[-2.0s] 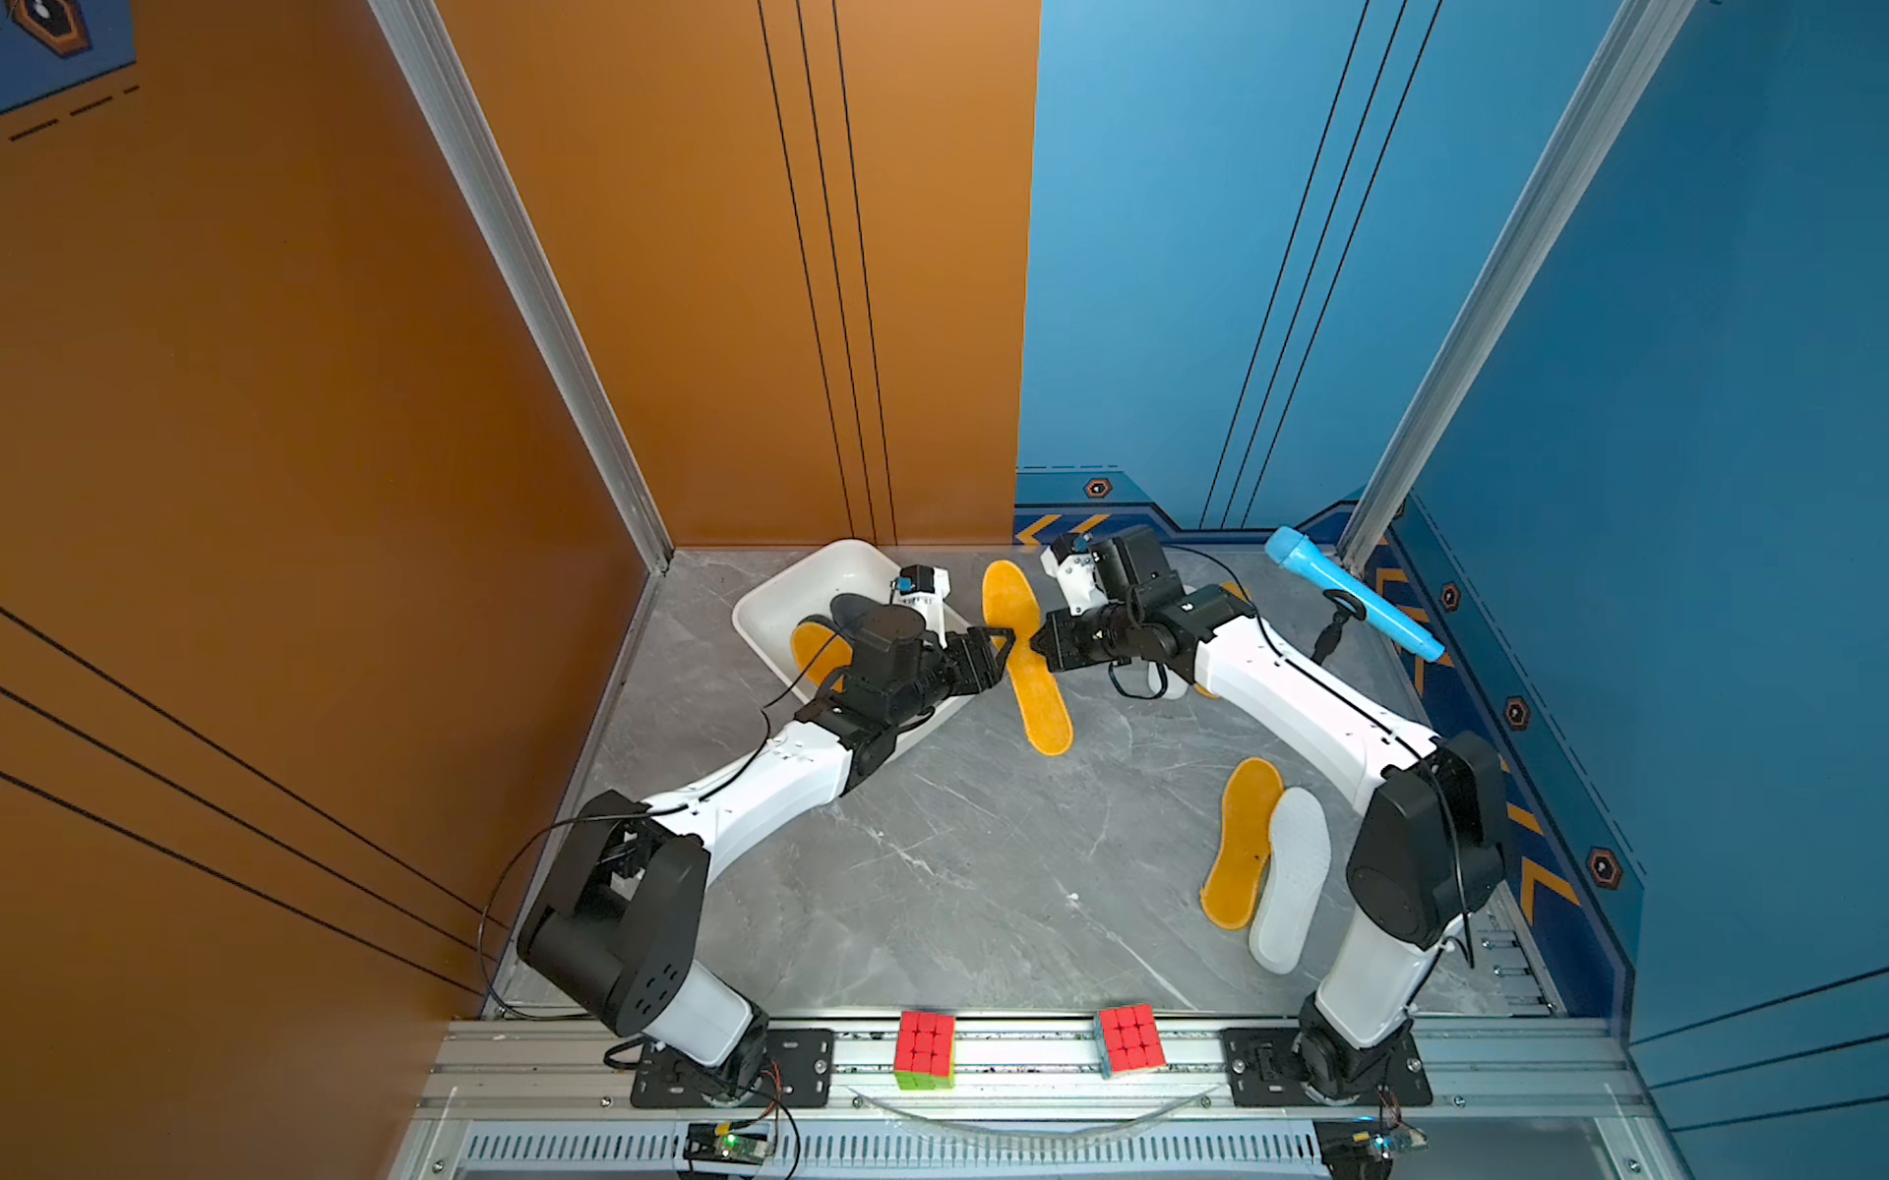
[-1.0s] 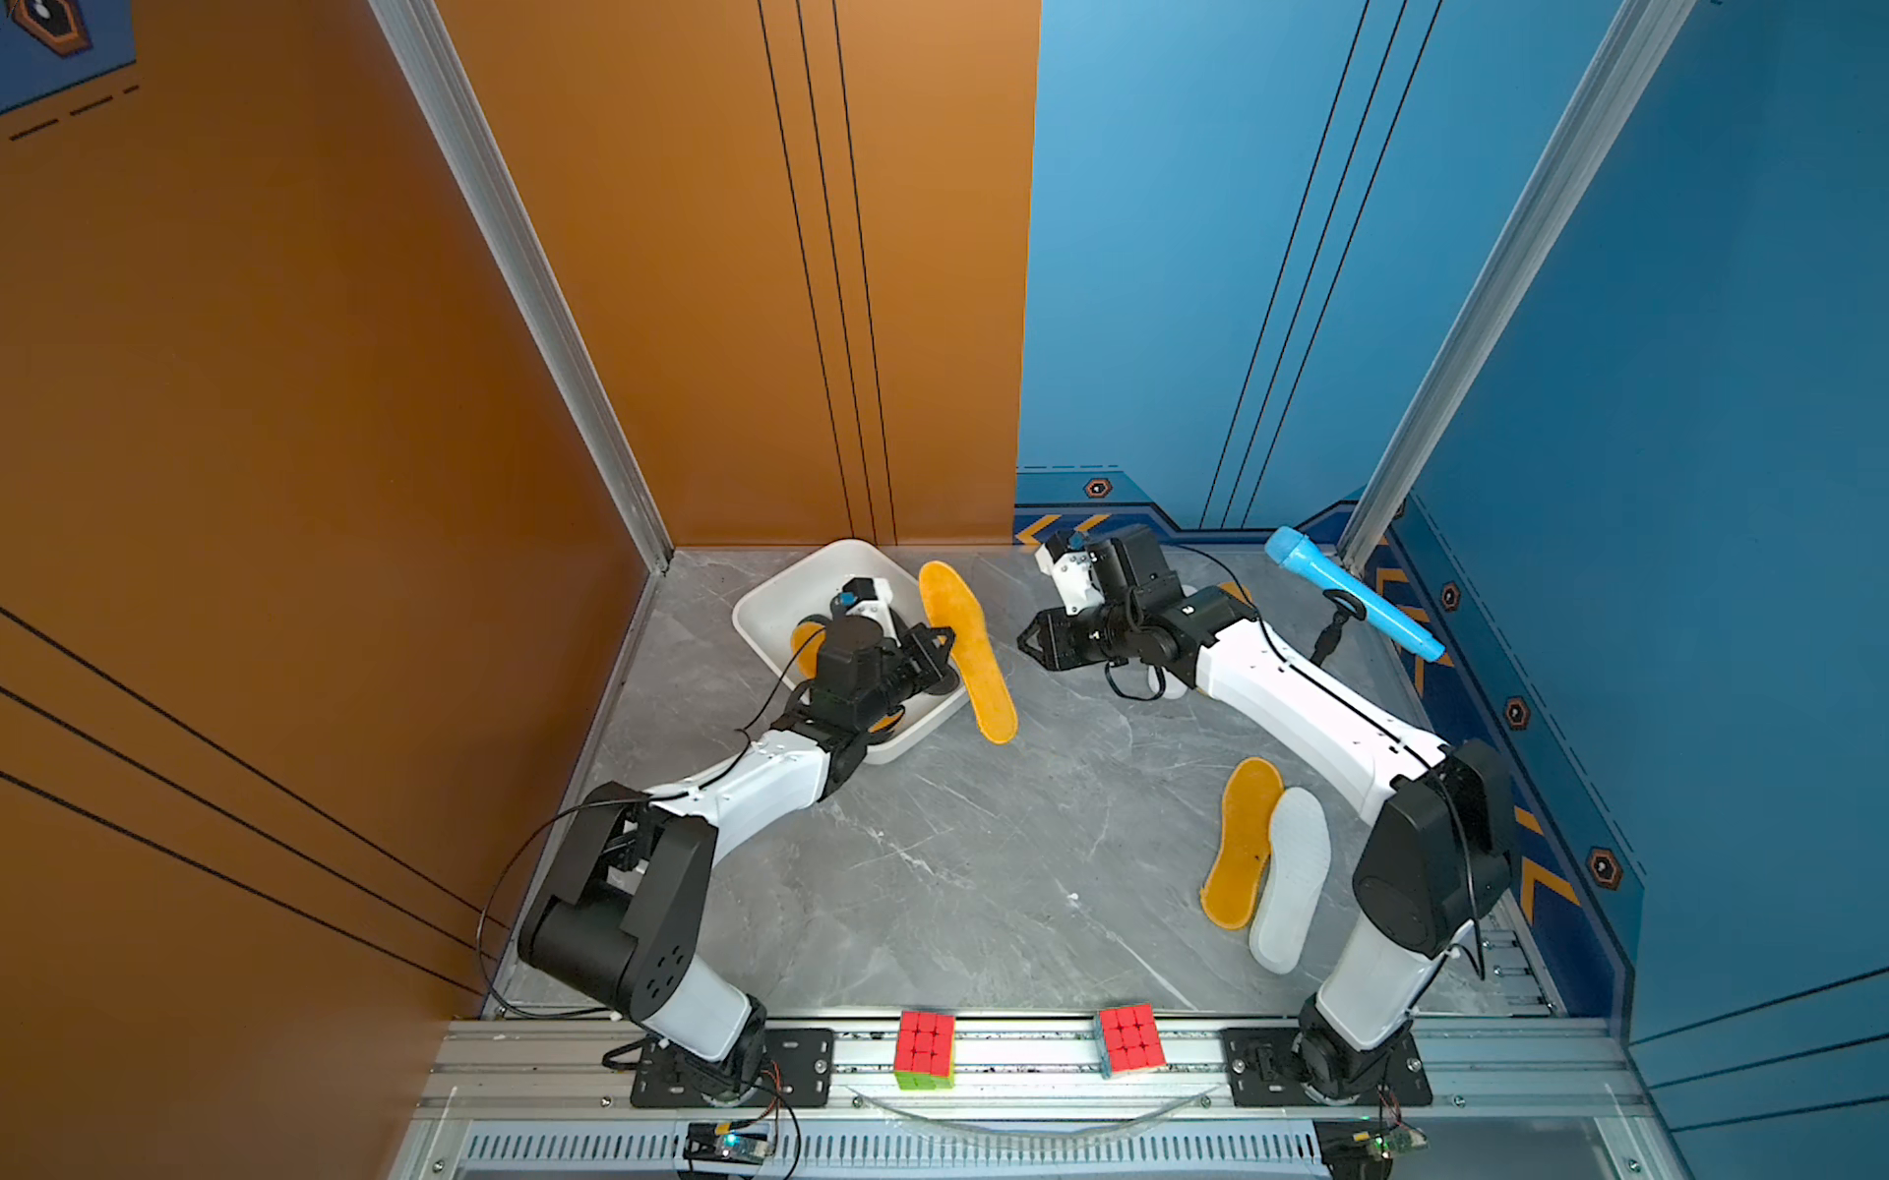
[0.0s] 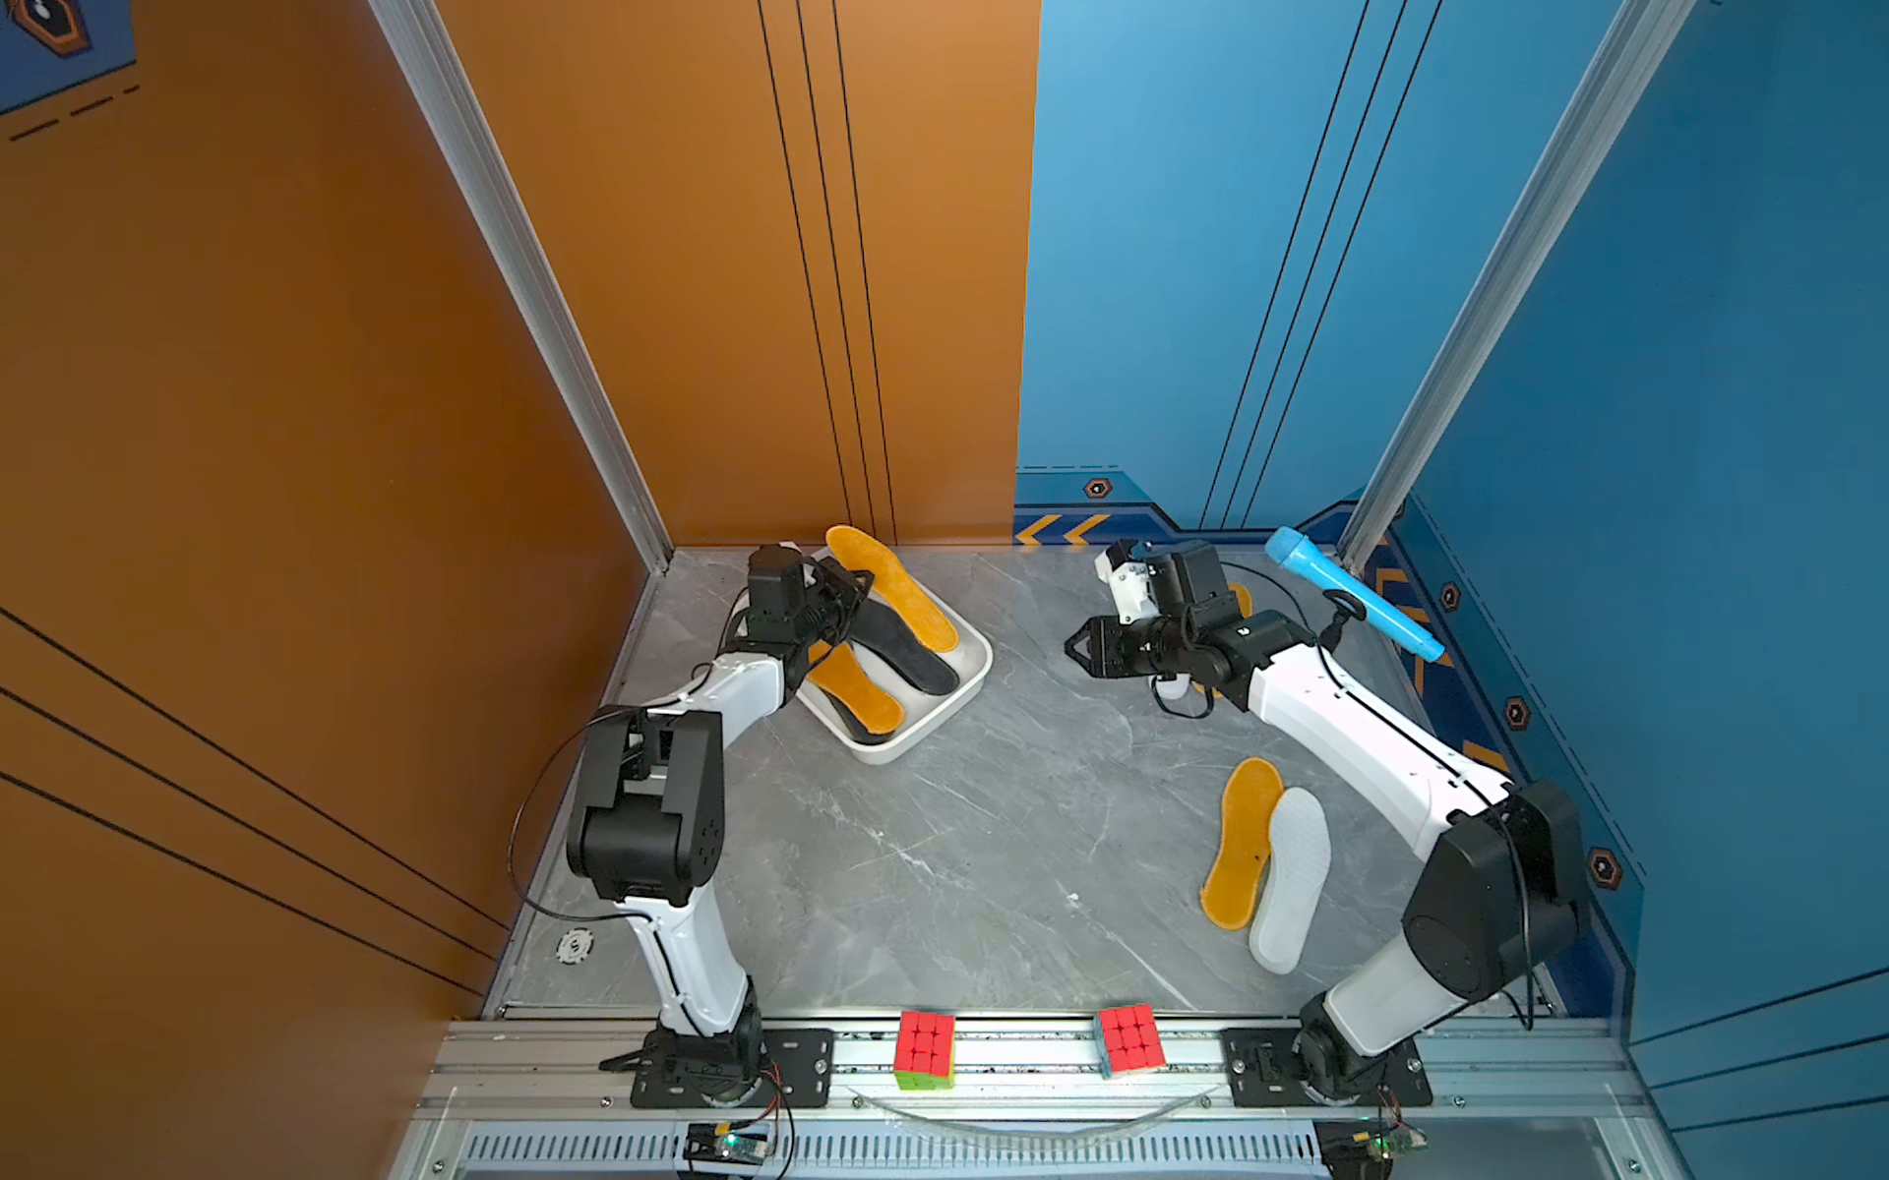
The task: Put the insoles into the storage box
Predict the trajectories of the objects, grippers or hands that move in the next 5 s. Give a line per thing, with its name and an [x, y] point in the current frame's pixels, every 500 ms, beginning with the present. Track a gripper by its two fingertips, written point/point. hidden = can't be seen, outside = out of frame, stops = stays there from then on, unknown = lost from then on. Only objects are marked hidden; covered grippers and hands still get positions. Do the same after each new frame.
orange insole: [891, 587] [891, 605] [894, 624] stops
orange insole: [1243, 844] [1243, 844] [1243, 844] [1243, 844] [1243, 844] [1243, 844] [1243, 844] [1243, 844] [1243, 844] [1221, 834] [1153, 803]
robot's left gripper: [870, 577]/[871, 575] [868, 607]/[869, 605] [877, 608]/[877, 606] [882, 622]/[883, 620] [875, 618]/[876, 616] [871, 617]/[874, 610] [866, 638]/[876, 616] [859, 618]/[875, 585] [891, 620]/[925, 573] [899, 647]/[938, 603] [885, 642]/[923, 598]
robot's right gripper: [1067, 648]/[1088, 647] [1073, 654]/[1094, 653] [1078, 655]/[1098, 656] [1085, 659]/[1105, 660] [1086, 659]/[1106, 660] [1087, 663]/[1106, 665] [1098, 660]/[1120, 662] [1176, 693]/[1210, 704] [1202, 740]/[1243, 753] [1195, 807]/[1238, 818] [1094, 768]/[1127, 765]

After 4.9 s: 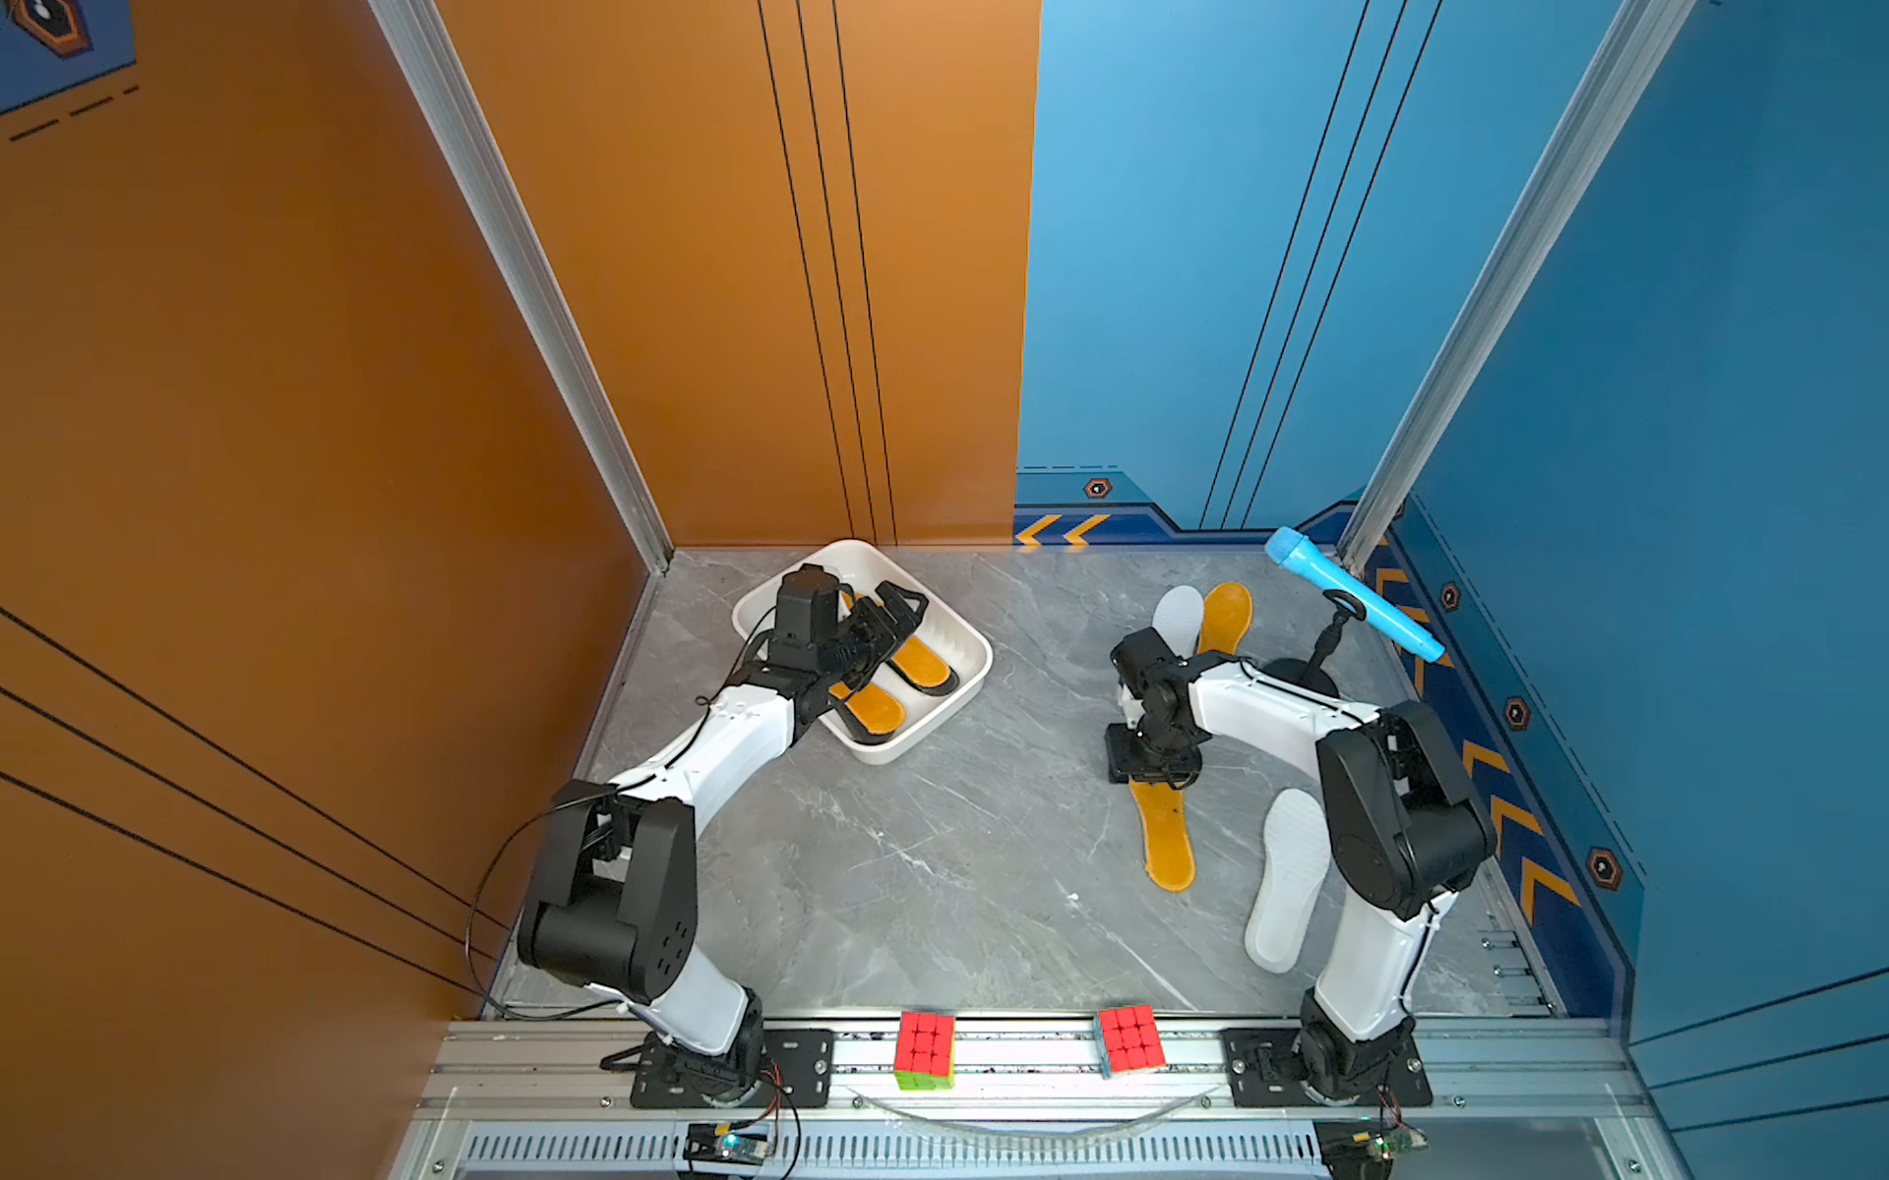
white insole: [1175, 640] [1175, 640] [1175, 640] [1175, 640] hidden [1125, 670] [1125, 670] [1125, 670] [1125, 670] [1122, 668] [1110, 653]
robot's right gripper: [1113, 779]/[1148, 778] [1123, 738]/[1155, 737] [1163, 744]/[1196, 747] [1159, 679]/[1193, 683] [1128, 679]/[1160, 681] [1098, 717]/[1127, 715] [1118, 676]/[1145, 678] [1118, 689]/[1144, 691] [1129, 686]/[1159, 690] [1126, 687]/[1140, 689] [1133, 686]/[1134, 686]

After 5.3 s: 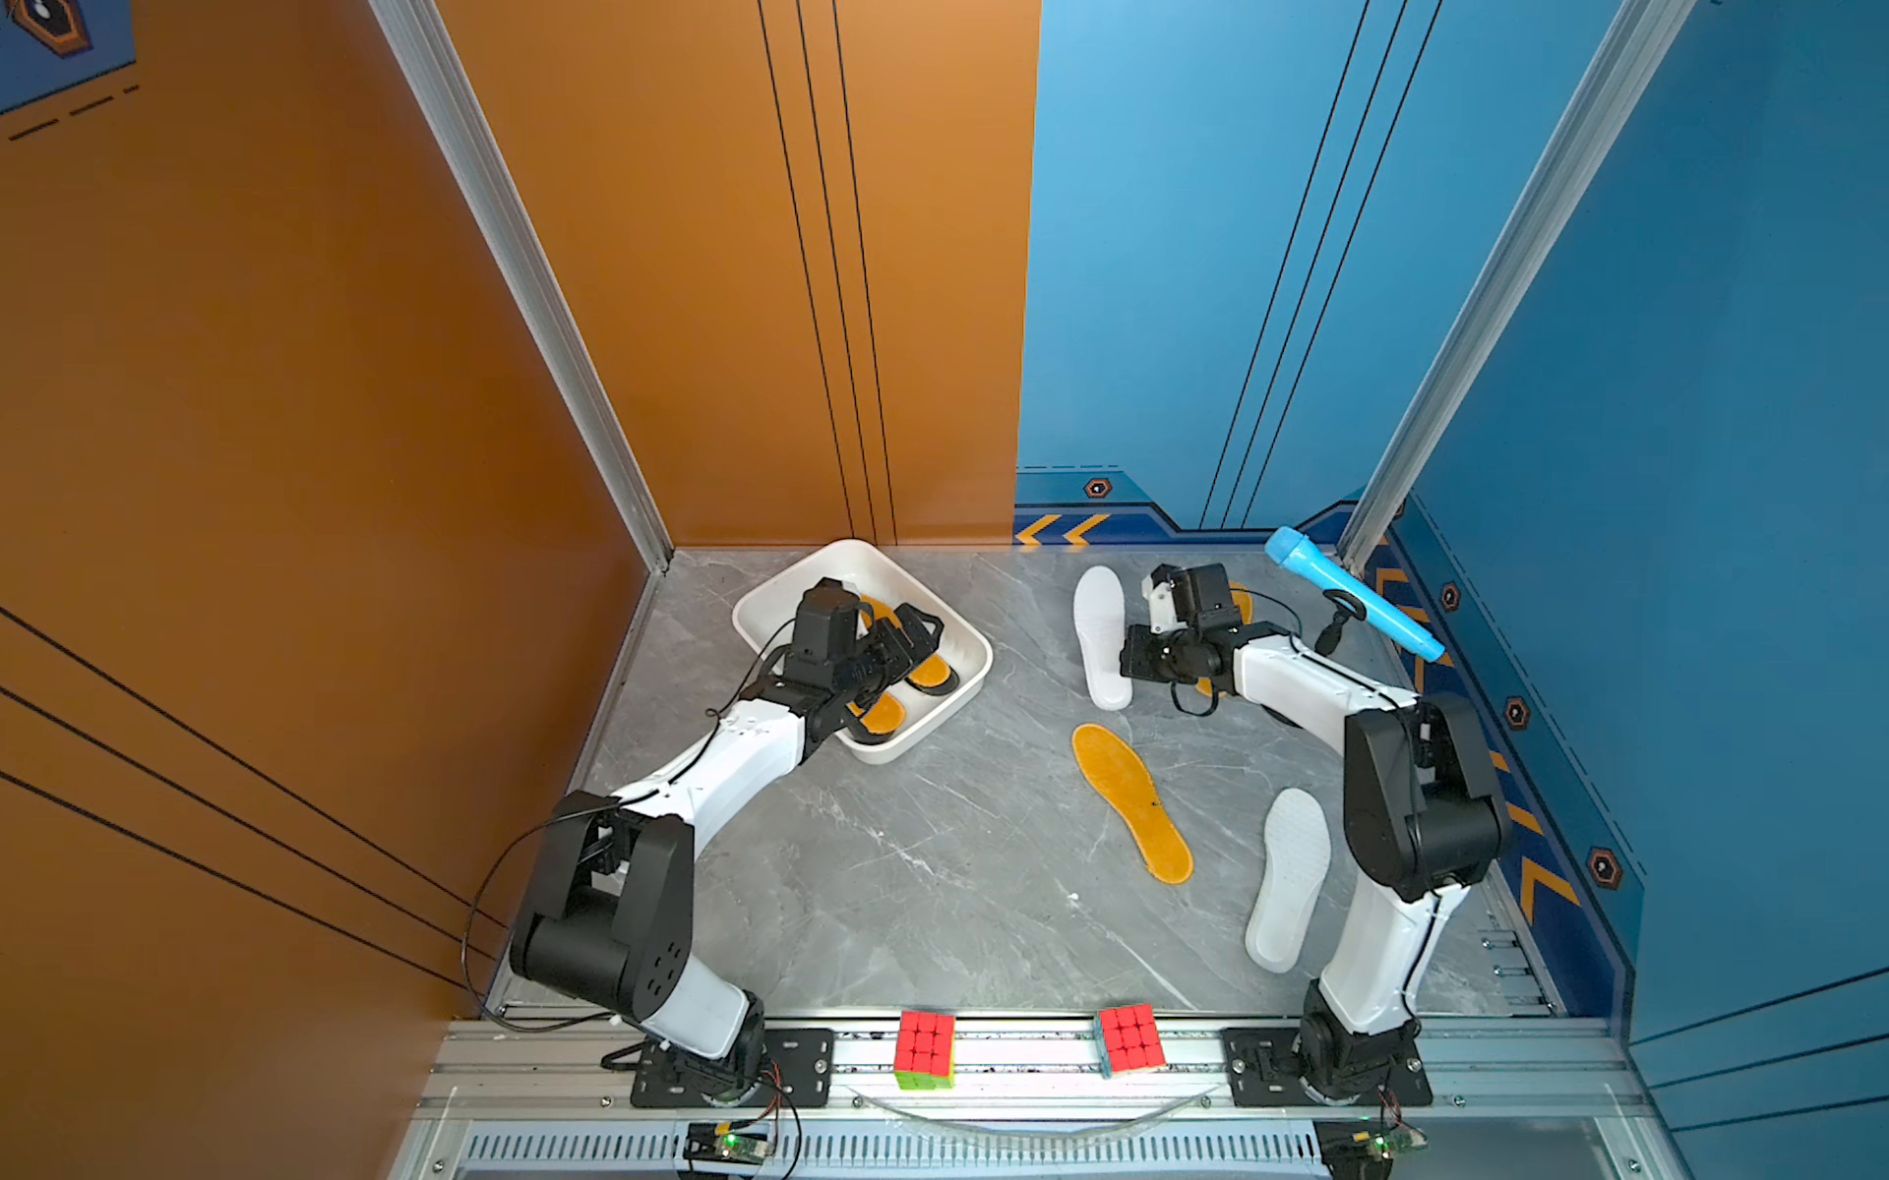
white insole: [1101, 637] [1030, 614] [1008, 622] [1009, 622] [903, 627] [847, 643] [844, 661] stops
robot's left gripper: [896, 664]/[941, 624] [958, 646]/[999, 619] [975, 629]/[1000, 614] [996, 619]/[997, 618] [874, 627]/[876, 625] [827, 642]/[829, 640] [833, 659]/[834, 657] stops
robot's right gripper: [1122, 658]/[1122, 658] [1058, 634]/[1058, 634] [1036, 644]/[1037, 644] [1032, 644]/[1034, 643] [1042, 634]/[1058, 632] [1044, 640]/[1060, 639] [1055, 642]/[1070, 643] [1058, 650]/[1073, 650] stops

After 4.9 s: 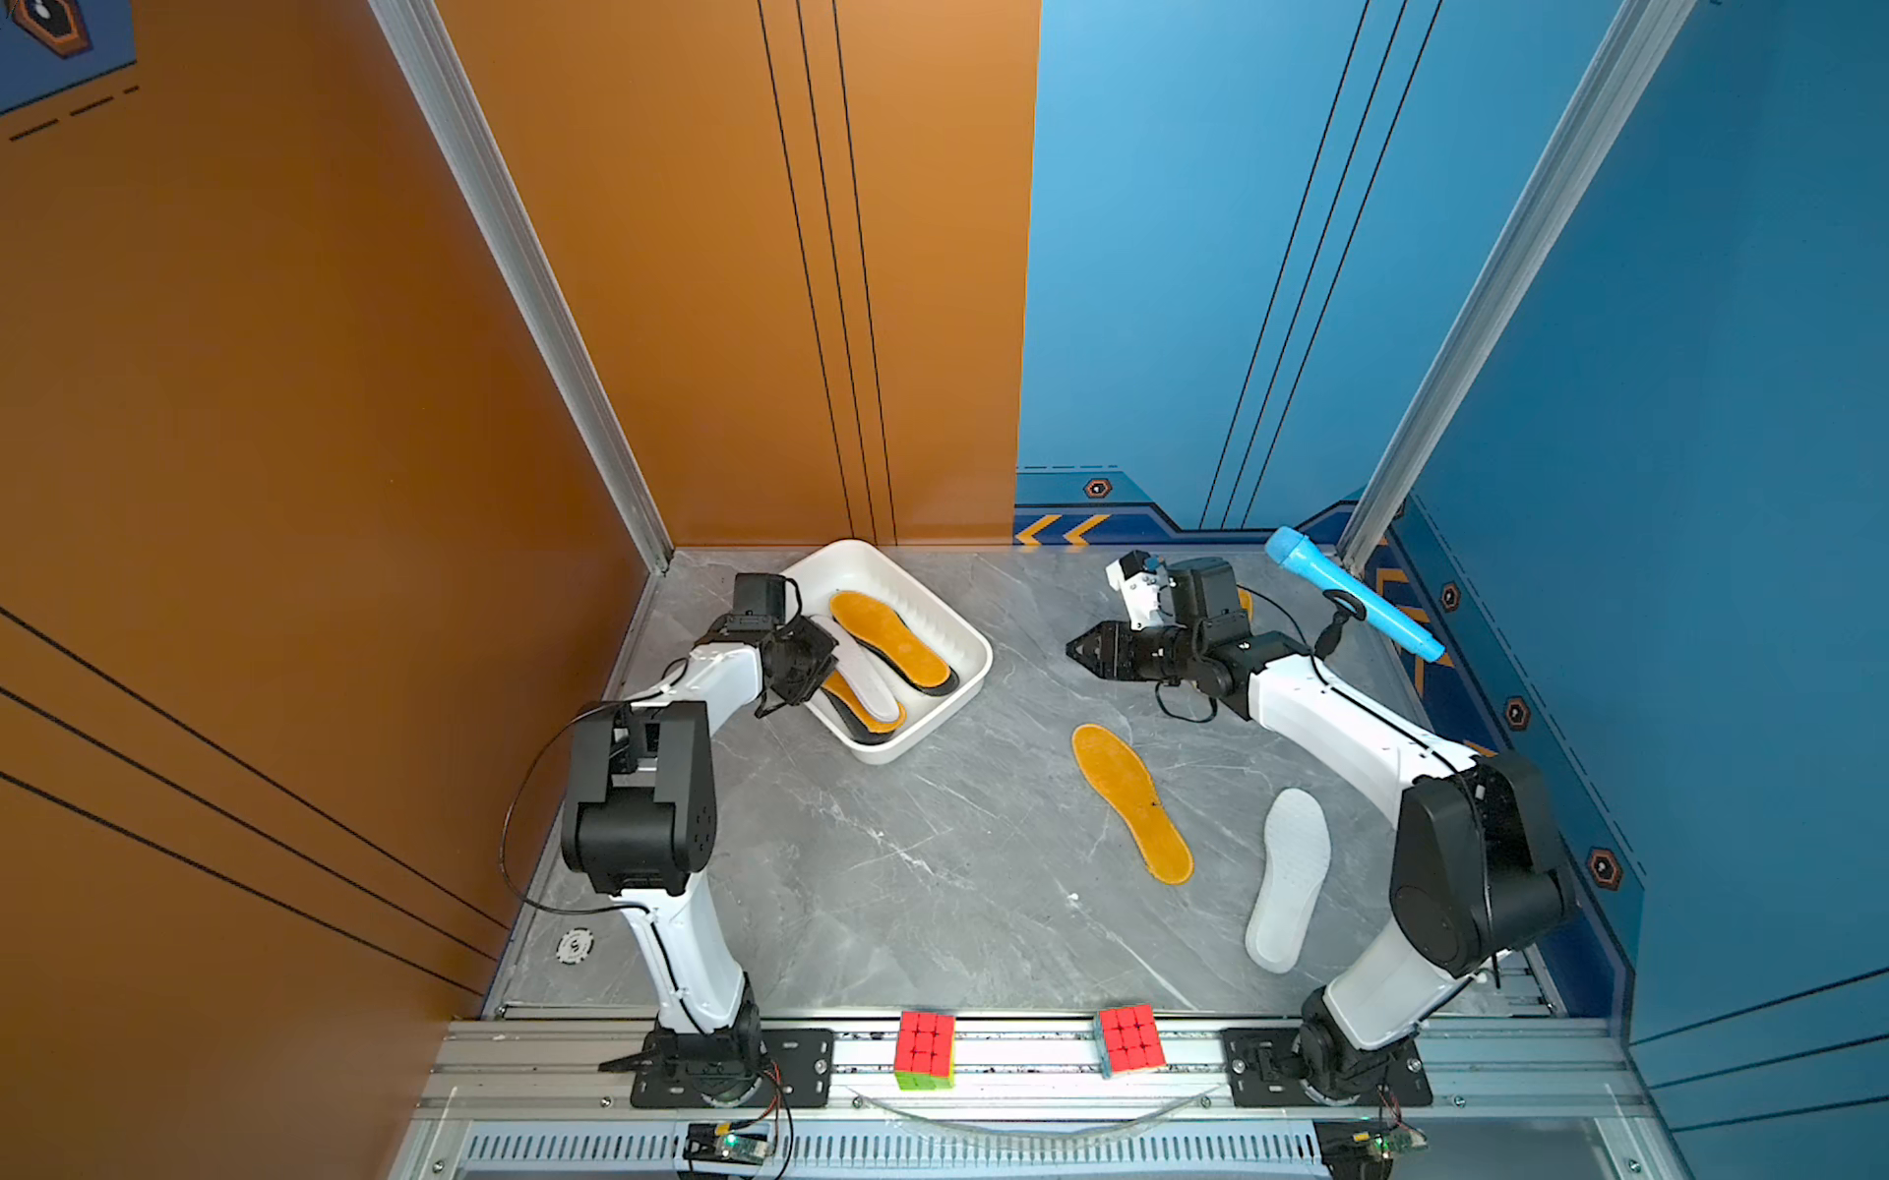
white insole: [1290, 879] [1290, 879] [1290, 879] [1290, 879] [1290, 879] [1290, 879] [1290, 879] [1283, 872] [1251, 838] [1219, 803] [1163, 735]
robot's left gripper: [833, 664]/[836, 658] [831, 672]/[832, 671] [817, 663]/[818, 661] [817, 667]/[823, 658] [813, 676]/[827, 654] [806, 663]/[825, 632] [836, 651]/[870, 599] [858, 649]/[895, 600] [858, 649]/[896, 600] [857, 649]/[896, 601] [913, 657]/[957, 616]
robot's right gripper: [1069, 649]/[1084, 650] [1070, 649]/[1085, 651] [1069, 649]/[1084, 651] [1069, 649]/[1084, 651] [1083, 656]/[1102, 658] [1189, 670]/[1220, 677] [1222, 731]/[1263, 743] [1255, 832]/[1302, 849] [1253, 857]/[1269, 862] [1248, 832]/[1249, 832] [1155, 721]/[1156, 721]

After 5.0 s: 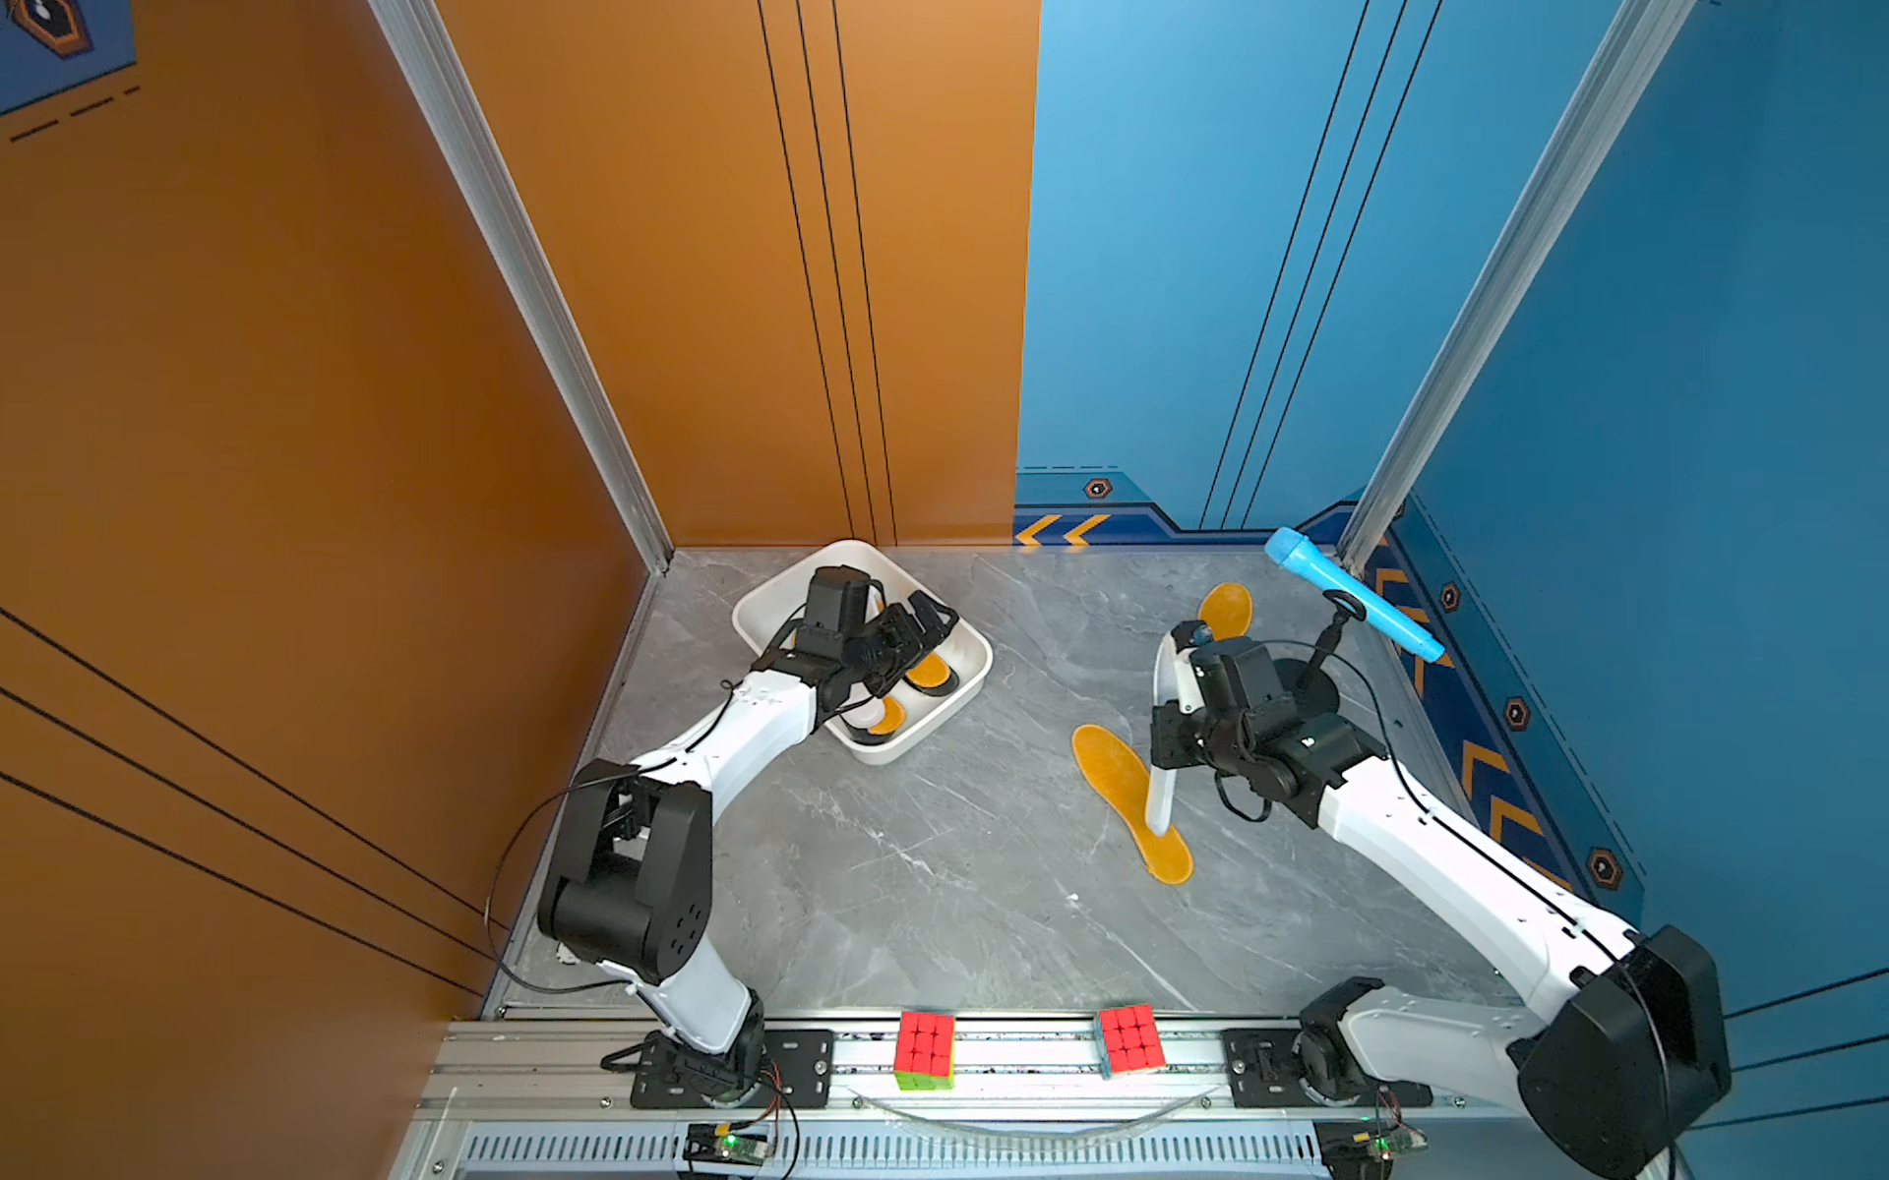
white insole: [1163, 735] [1042, 723] [1033, 717] [1024, 711] [1027, 708] [918, 628] [903, 617] stops
robot's left gripper: [913, 657]/[957, 616] [958, 630]/[1006, 597] [963, 643]/[1000, 618] [983, 633]/[992, 626] [984, 621]/[986, 620] [871, 566]/[872, 565] [857, 556]/[857, 555] [859, 562]/[860, 560] stops
robot's right gripper: [1155, 721]/[1156, 721] [1031, 709]/[1032, 709] [1018, 704]/[1019, 704] [1010, 703]/[1011, 702] [1007, 696]/[1008, 695] [1008, 668]/[1030, 654] [1056, 680]/[1078, 670] [1073, 671]/[1096, 663] stops

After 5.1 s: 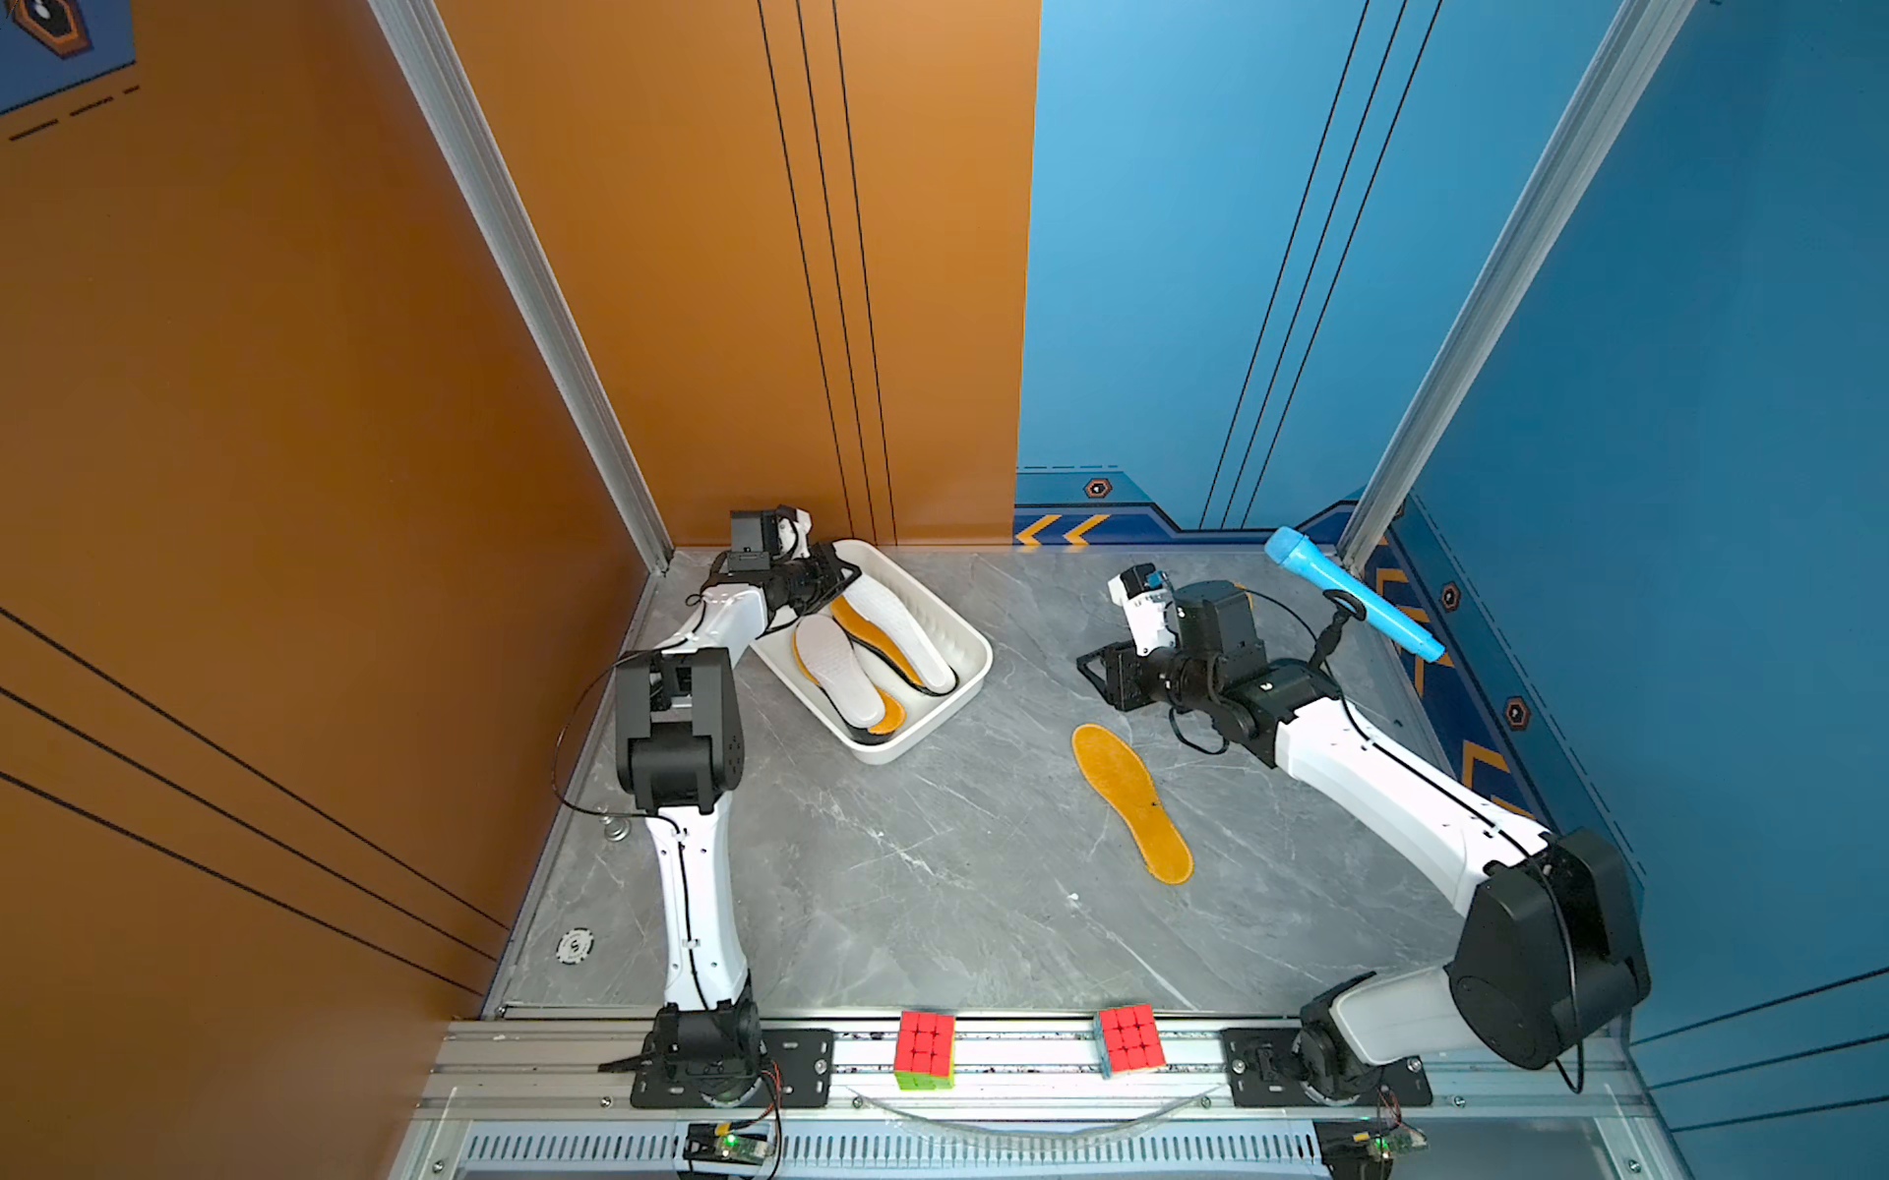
orange insole: [1219, 637] [1219, 637] [1219, 637] [1219, 637] [1219, 637] [1219, 637] [1219, 637] hidden hidden [1149, 664] [1136, 673]
robot's left gripper: [859, 572]/[860, 570] [853, 572]/[859, 567] [850, 579]/[856, 574] [842, 578]/[848, 573] [842, 579]/[859, 565] [883, 605]/[914, 587] [889, 617]/[938, 593] stops
robot's right gripper: [1080, 664]/[1101, 658] [1080, 662]/[1101, 657] [1078, 664]/[1100, 658] [1075, 667]/[1097, 662] [1088, 658]/[1115, 654] [1145, 741]/[1181, 740] [1185, 739]/[1225, 741] [1178, 673]/[1217, 679] [1166, 669]/[1199, 676] [1091, 734]/[1123, 730] [1126, 672]/[1158, 675]

